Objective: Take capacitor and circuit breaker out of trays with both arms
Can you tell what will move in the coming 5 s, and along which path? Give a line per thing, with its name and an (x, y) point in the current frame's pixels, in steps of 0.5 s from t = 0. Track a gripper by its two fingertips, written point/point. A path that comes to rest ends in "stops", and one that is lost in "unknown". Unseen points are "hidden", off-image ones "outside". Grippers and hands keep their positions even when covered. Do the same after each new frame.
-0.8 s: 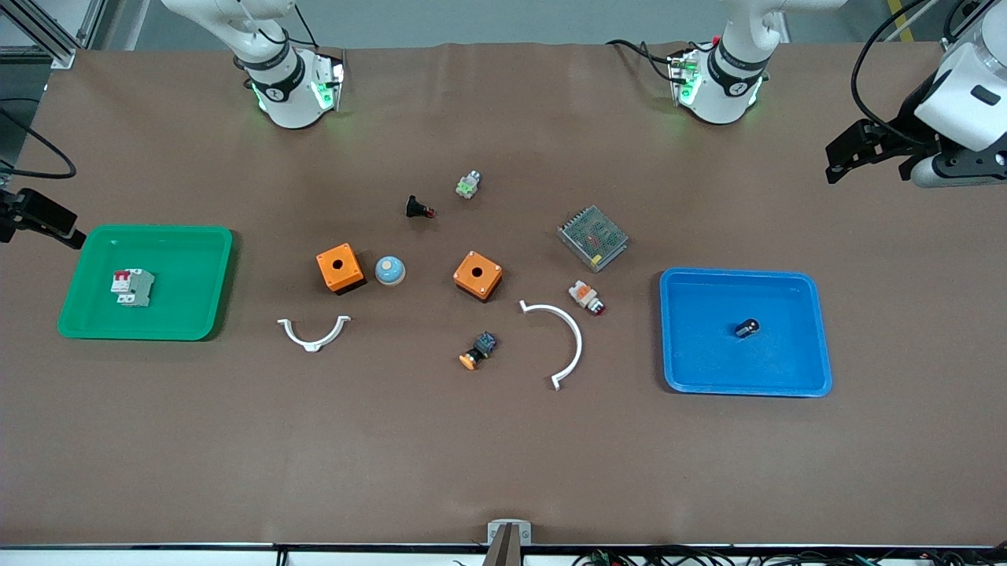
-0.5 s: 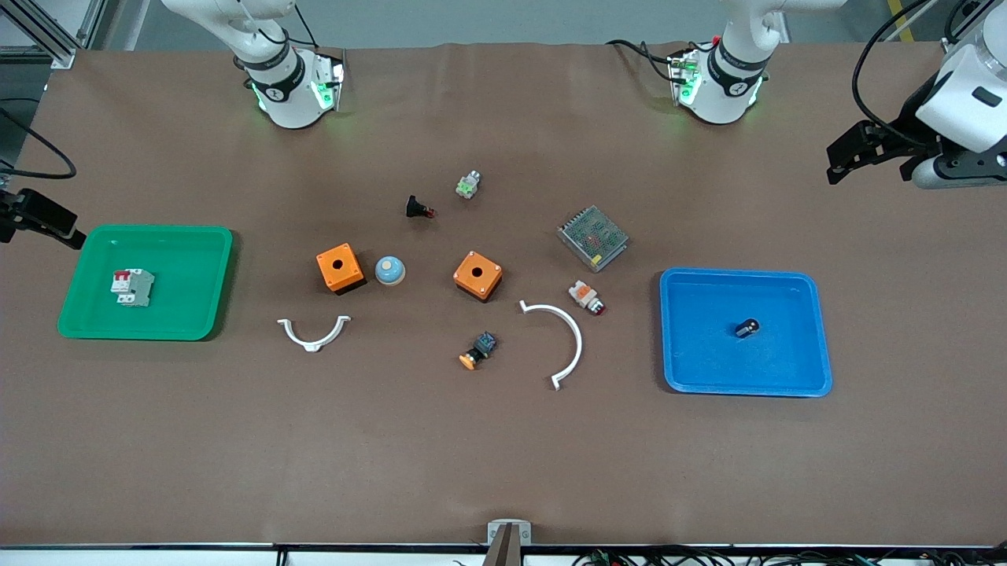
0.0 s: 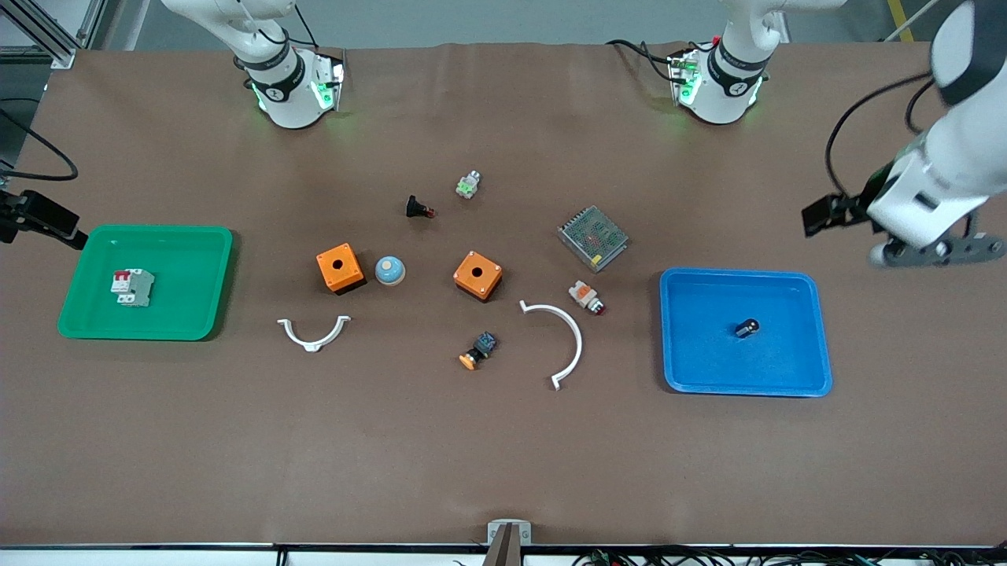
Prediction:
small black capacitor: (746, 329) (746, 329) (746, 329) (746, 329) (741, 327) (707, 311) hidden hidden hidden hidden (540, 269)
white and red circuit breaker: (132, 286) (132, 286) (132, 286) (132, 286) (132, 286) (132, 286) (131, 285) (202, 294) (284, 312) (357, 331) (370, 330)
robot's left gripper: (808, 231)/(870, 227) (768, 298)/(817, 293) (737, 325)/(776, 322) (728, 331)/(760, 328) (736, 332)/(751, 331) (706, 316)/(724, 316) (608, 283)/(626, 282) (531, 269)/(546, 266) (528, 271)/(547, 267) (530, 293)/(570, 281) (664, 320)/(716, 307)
robot's right gripper: (17, 237)/(82, 243) (47, 243)/(107, 248) (52, 292)/(102, 292) (72, 291)/(116, 290) (94, 289)/(135, 288) (113, 287)/(137, 286) (116, 289)/(134, 287) (173, 291)/(192, 292) (304, 314)/(322, 317) (343, 331)/(360, 333) (357, 328)/(374, 331)

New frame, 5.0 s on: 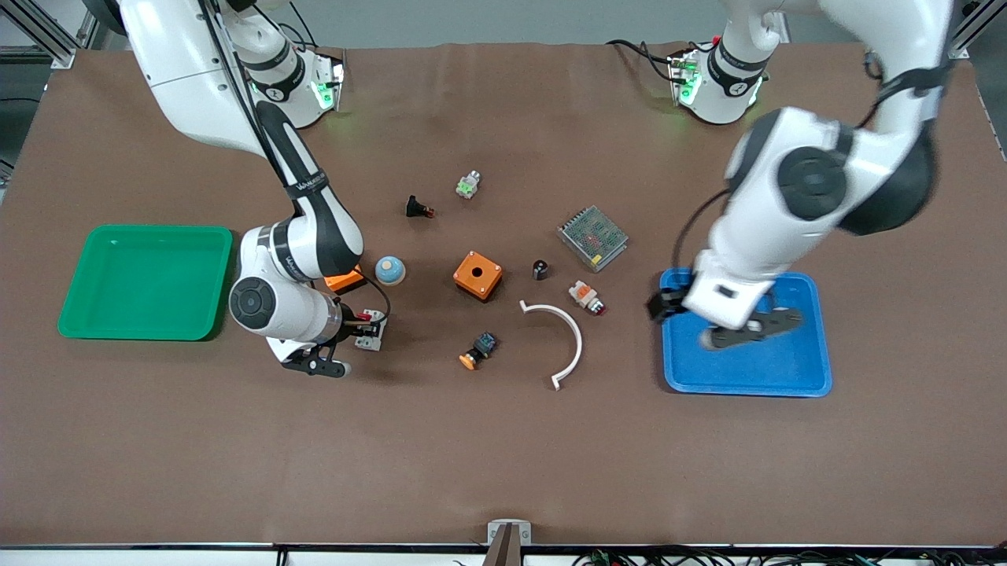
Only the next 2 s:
robot's left gripper: (658, 320)/(709, 306) (806, 285)/(870, 280) (833, 214)/(903, 210) (834, 196)/(903, 193) (827, 193)/(895, 191)
robot's right gripper: (357, 328)/(374, 331) (340, 318)/(374, 323) (229, 264)/(278, 269) (124, 242)/(177, 242) (76, 227)/(134, 226)

